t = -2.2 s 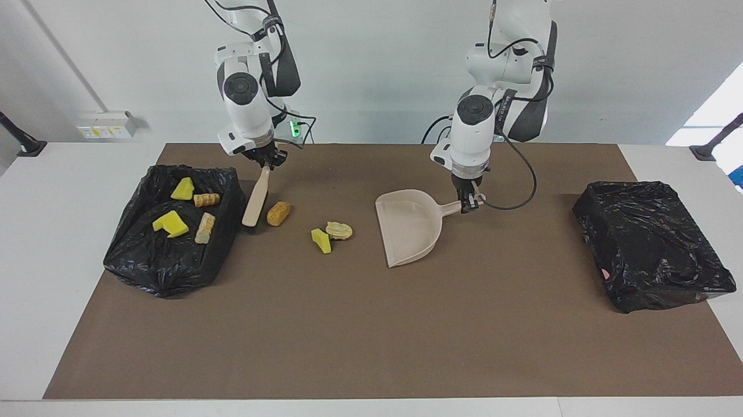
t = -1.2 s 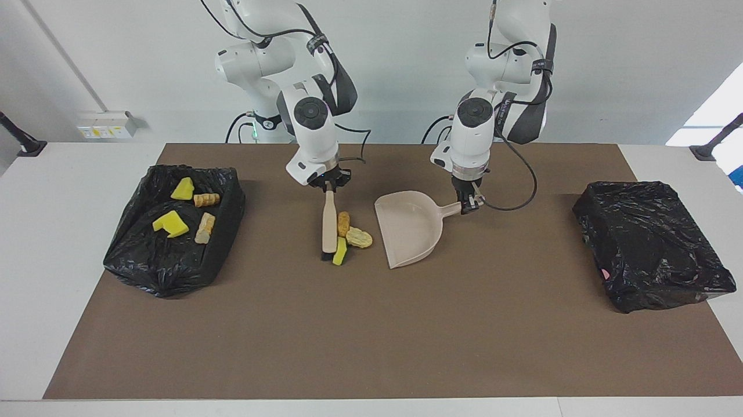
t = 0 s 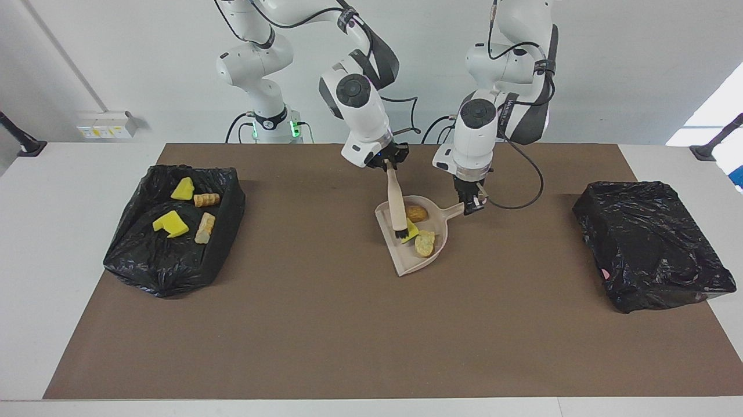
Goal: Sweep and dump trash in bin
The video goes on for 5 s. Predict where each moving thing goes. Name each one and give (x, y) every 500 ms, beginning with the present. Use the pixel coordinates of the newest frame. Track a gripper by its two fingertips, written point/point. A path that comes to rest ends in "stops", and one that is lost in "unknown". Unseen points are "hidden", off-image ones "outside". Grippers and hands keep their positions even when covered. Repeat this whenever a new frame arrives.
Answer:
beige hand brush: (396, 200) (367, 184) (355, 175) (350, 176) (345, 204) (361, 214) (381, 208) (362, 208) (369, 193) (392, 174) (405, 170)
beige dustpan: (416, 232) (432, 243) (431, 244) (420, 234) (418, 231) (418, 231) (420, 233) (438, 242) (489, 243) (576, 235) (649, 217)
brown bread roll: (416, 213) (421, 228) (420, 228) (410, 217) (409, 213) (409, 213) (411, 215) (425, 225) (470, 230) (547, 228) (614, 214)
yellow sponge piece: (409, 231) (401, 250) (400, 251) (386, 238) (384, 235) (391, 234) (414, 232) (430, 241) (480, 246) (566, 242) (637, 226)
pale bread piece: (425, 243) (447, 254) (446, 253) (431, 244) (430, 241) (430, 241) (433, 243) (453, 251) (508, 250) (596, 240) (665, 221)
robot's left gripper: (462, 206)/(467, 214) (475, 209)/(481, 217) (474, 209)/(481, 217) (466, 206)/(471, 214) (465, 203)/(470, 211) (465, 203)/(470, 211) (466, 204)/(471, 212) (477, 207)/(484, 214) (516, 200)/(526, 206) (585, 180)/(599, 184) (641, 164)/(655, 166)
robot's right gripper: (388, 171)/(396, 169) (357, 154)/(366, 152) (344, 145)/(352, 144) (339, 145)/(347, 144) (328, 178)/(336, 176) (345, 190)/(352, 188) (370, 182)/(378, 179) (349, 181)/(357, 179) (360, 166)/(368, 165) (384, 145)/(392, 145) (401, 145)/(408, 145)

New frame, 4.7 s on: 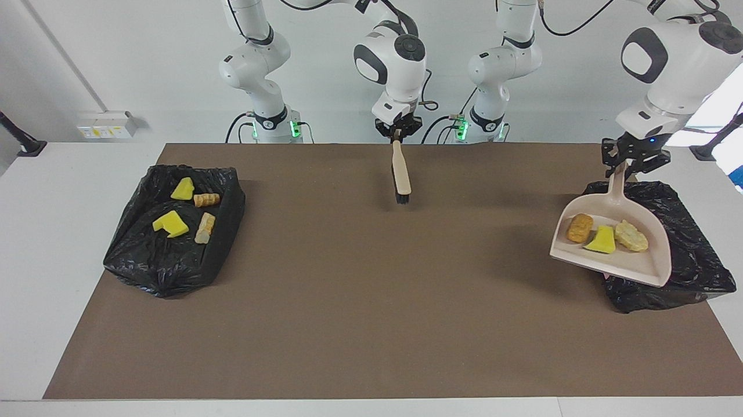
beige hand brush: (399, 168) (409, 171) (413, 173) (414, 175) (414, 175) (413, 175) (410, 172) stops
beige dustpan: (613, 232) (670, 208) (688, 189) (692, 196) (701, 203) (711, 209) (720, 207) (714, 205) (688, 208) (628, 221) (534, 238)
brown bread roll: (579, 228) (634, 205) (658, 183) (653, 190) (661, 194) (647, 222) (644, 228) (644, 228) hidden hidden (644, 228)
yellow sponge piece: (601, 241) (659, 216) (679, 194) (672, 201) (682, 209) (685, 215) (683, 226) (683, 232) hidden (684, 232) (684, 232)
pale bread piece: (632, 236) (685, 212) (707, 194) (696, 210) (660, 251) (651, 261) (651, 261) (651, 261) (651, 261) hidden (651, 261)
robot's left gripper: (611, 175)/(624, 178) (657, 153)/(671, 156) (714, 126)/(729, 130) (734, 136)/outside outside outside outside outside (727, 145)/outside (639, 154)/(654, 157) (517, 178)/(530, 179)
robot's right gripper: (392, 142)/(400, 142) (402, 147)/(409, 147) (407, 149)/(414, 148) (407, 151)/(414, 151) (407, 151)/(414, 151) (405, 151)/(415, 151) (399, 145)/(426, 143) (378, 138)/(409, 134) (339, 142)/(374, 133) (275, 153)/(314, 143) (213, 156)/(255, 153)

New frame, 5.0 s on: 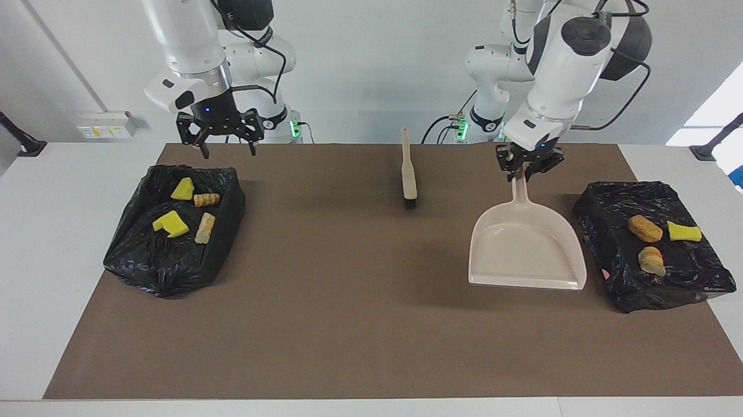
beige dustpan: (526, 240) (464, 260) (421, 276) (415, 278) stops
robot's left gripper: (509, 180)/(523, 181) (457, 201)/(469, 202) (410, 225)/(421, 226) (409, 228)/(420, 229) (403, 227)/(421, 228) (433, 230)/(465, 229) (498, 213)/(531, 209) (544, 182)/(580, 179) (566, 146)/(604, 144) (571, 134)/(611, 133) (568, 133)/(609, 132)
robot's right gripper: (208, 156)/(251, 154) (168, 155)/(212, 156) (146, 146)/(189, 148) (148, 146)/(191, 148) (148, 146)/(190, 148) (150, 146)/(193, 148) (154, 140)/(196, 142) stops

